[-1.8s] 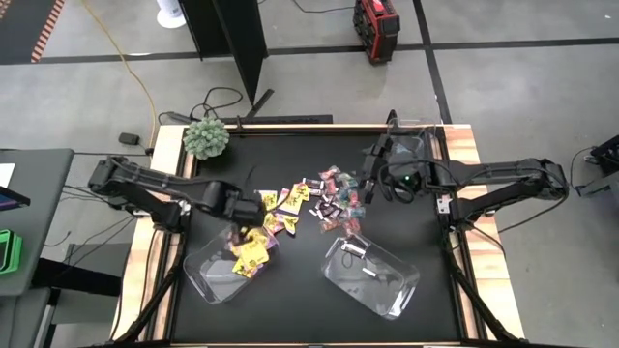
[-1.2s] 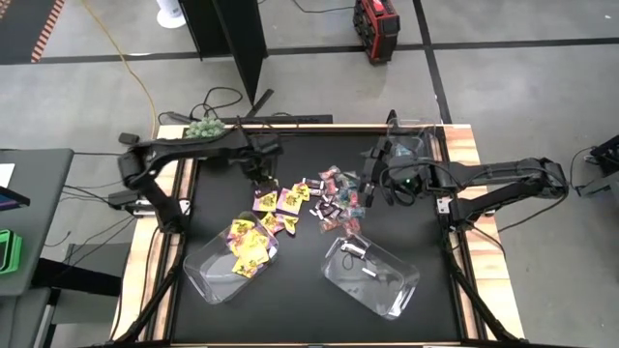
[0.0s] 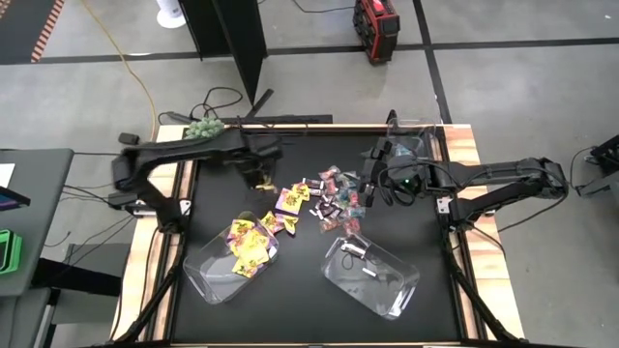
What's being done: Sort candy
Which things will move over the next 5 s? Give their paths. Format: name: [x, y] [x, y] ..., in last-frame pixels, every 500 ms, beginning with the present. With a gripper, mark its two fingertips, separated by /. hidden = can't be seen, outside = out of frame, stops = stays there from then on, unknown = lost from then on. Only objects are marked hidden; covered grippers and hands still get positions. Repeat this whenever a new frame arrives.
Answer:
yellow candy packet: [265, 187] [238, 240] [231, 243] [225, 246] stops
yellow candy packet: [289, 201] [289, 201] [289, 201] [289, 201] [289, 202] [287, 201] [285, 199] [272, 199] [241, 222] hidden [245, 231]
robot's left gripper: [258, 185]/[258, 185] [237, 238]/[237, 239] [221, 238]/[223, 254] [251, 198]/[254, 216] [284, 180]/[288, 195] [292, 192]/[294, 206] [287, 197]/[288, 200] [281, 189]/[281, 189] [246, 218]/[246, 221] [243, 221]/[245, 237] [273, 189]/[278, 204]

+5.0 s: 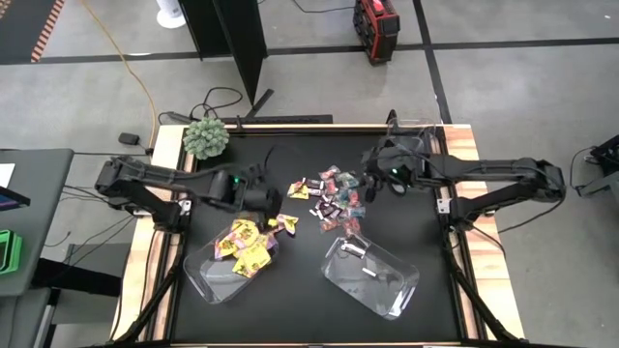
red wrapped candy: [329, 173] [329, 173] [328, 174] [328, 169] [329, 160] [351, 152] [401, 148] [404, 159] stops
robot's left gripper: [273, 189]/[278, 204] [281, 158]/[284, 171] [271, 154]/[274, 167] [261, 156]/[265, 169] [258, 158]/[261, 170] stops
robot's right gripper: [349, 174]/[356, 156] [337, 177]/[339, 160] [326, 181]/[328, 167] [329, 175]/[330, 170] [329, 170]/[329, 170] [354, 132]/[354, 132] [406, 140]/[407, 140] [395, 141]/[408, 133] [355, 183]/[358, 171] [355, 194]/[357, 184] [353, 185]/[353, 184]

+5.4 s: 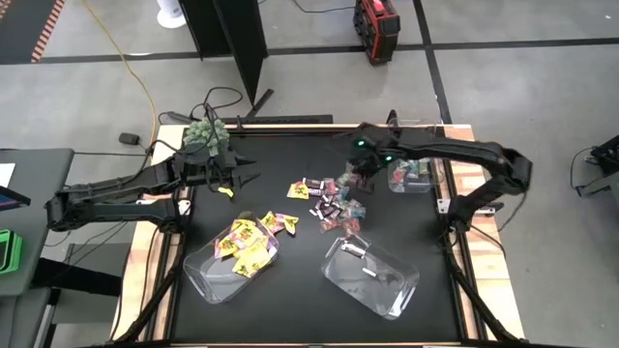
red wrapped candy: [354, 179] [353, 175] [340, 186] [331, 193] stops
robot's left gripper: [257, 162]/[260, 174] [257, 162]/[260, 174] [266, 166]/[268, 179] [289, 170]/[291, 183] [289, 172]/[290, 184] [289, 172]/[290, 184] [287, 173]/[288, 185] [285, 175]/[287, 187] [302, 178]/[305, 188] [300, 187]/[301, 196] [300, 193]/[300, 193]
robot's right gripper: [352, 173]/[352, 173] [346, 168]/[346, 168] [341, 172]/[341, 172] [334, 184]/[334, 184] [358, 169]/[358, 169] [408, 146]/[410, 145] [390, 151]/[404, 139] [358, 175]/[365, 159] [354, 181]/[358, 163] stops

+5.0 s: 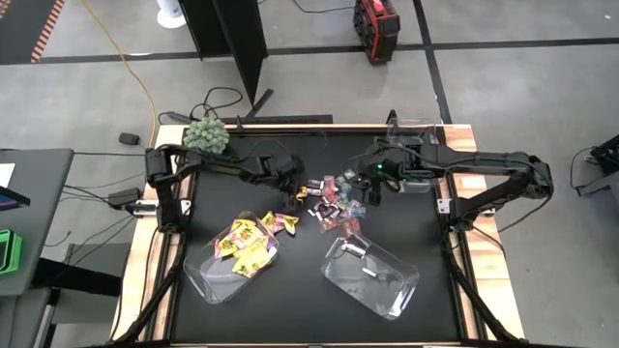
yellow candy packet: [300, 194] [269, 220] [237, 246] [222, 265] [226, 269] [227, 271] [226, 271] [226, 271] [225, 270] stops
yellow candy packet: [287, 223] [287, 223] [287, 223] [287, 223] [287, 223] [287, 223] [287, 223] [287, 223] [288, 223] [290, 219] [270, 228]
robot's left gripper: [300, 193]/[300, 193] [305, 198]/[305, 198] [275, 237]/[275, 237] [240, 249]/[239, 253] [237, 237]/[233, 255] [251, 226]/[248, 242] [277, 200]/[275, 216] [290, 212]/[285, 227] [289, 216]/[285, 229] [288, 221]/[287, 222] [293, 200]/[293, 201]
robot's right gripper: [354, 182]/[357, 163] [354, 182]/[357, 163] [353, 182]/[356, 163] [353, 181]/[356, 163] [352, 181]/[356, 163] [351, 181]/[355, 162] [340, 195]/[340, 177] [333, 198]/[333, 180] [333, 195]/[333, 177] [333, 194]/[333, 176] [330, 190]/[331, 171]

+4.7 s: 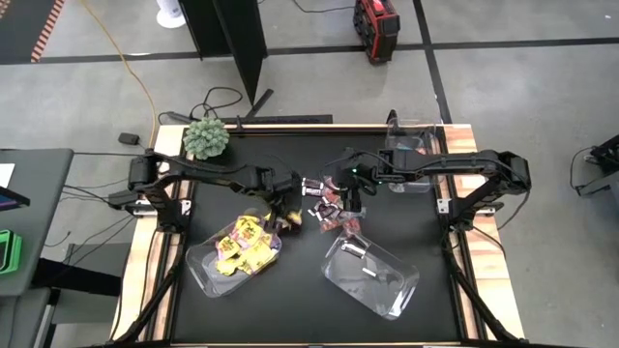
yellow candy packet: [291, 217] [256, 235] [235, 248] [236, 252] stops
green wrapped candy: hidden hidden [344, 178] [344, 178] [344, 178] [343, 180] [346, 173] [379, 163] [402, 159] [407, 159] [412, 159]
robot's left gripper: [291, 214]/[291, 214] [266, 214]/[266, 214] [241, 236]/[240, 245] [248, 225]/[245, 241] [250, 219]/[249, 235] [257, 219]/[255, 235] [264, 218]/[263, 235] [272, 194]/[273, 211] [267, 170]/[271, 185] [272, 185]/[274, 198] [268, 204]/[269, 215]
robot's right gripper: [333, 193]/[333, 175] [333, 188]/[334, 169] [342, 181]/[343, 163] [348, 182]/[348, 166] [352, 182]/[353, 168] [349, 177]/[349, 176] [349, 170]/[349, 170] [378, 143]/[378, 143] [420, 143]/[420, 143] [415, 142]/[425, 134] [407, 139]/[421, 129]

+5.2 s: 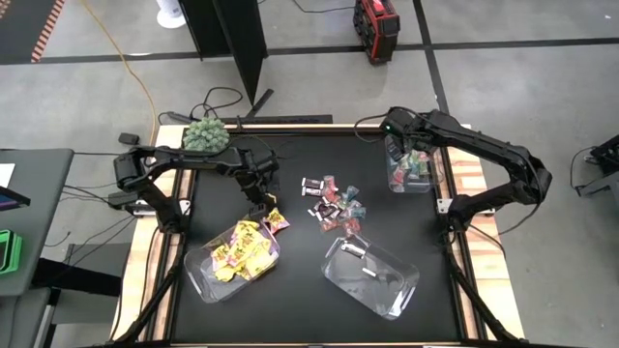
yellow candy packet: [221, 254] [219, 259] [219, 261] [218, 256] [217, 245] [216, 237] stops
yellow candy packet: [224, 273] [223, 278] [221, 280] [219, 275] [214, 262] [211, 254] stops
yellow candy packet: [277, 220] [277, 221] [278, 221] [278, 221] [278, 221] [279, 221] [279, 221] [279, 221] [282, 221] [288, 220] [289, 223]
clear plastic bin with yellow packets: [231, 260] [230, 265] [229, 268] [227, 265] [223, 255] [221, 249] stops
robot's left gripper: [267, 207]/[268, 218] [271, 207]/[269, 220] [276, 213]/[273, 226] [278, 212]/[274, 226] [279, 207]/[277, 222] [283, 206]/[285, 220] [279, 205]/[284, 218] [272, 213]/[278, 228] [282, 209]/[285, 217] [286, 213]/[287, 219] [286, 208]/[287, 226]
robot's right gripper: [405, 138]/[419, 127] [400, 141]/[412, 130] [397, 142]/[410, 130] [397, 142]/[410, 130] [397, 141]/[409, 130] [397, 141]/[409, 130] [397, 141]/[409, 130] [392, 138]/[405, 127] stops

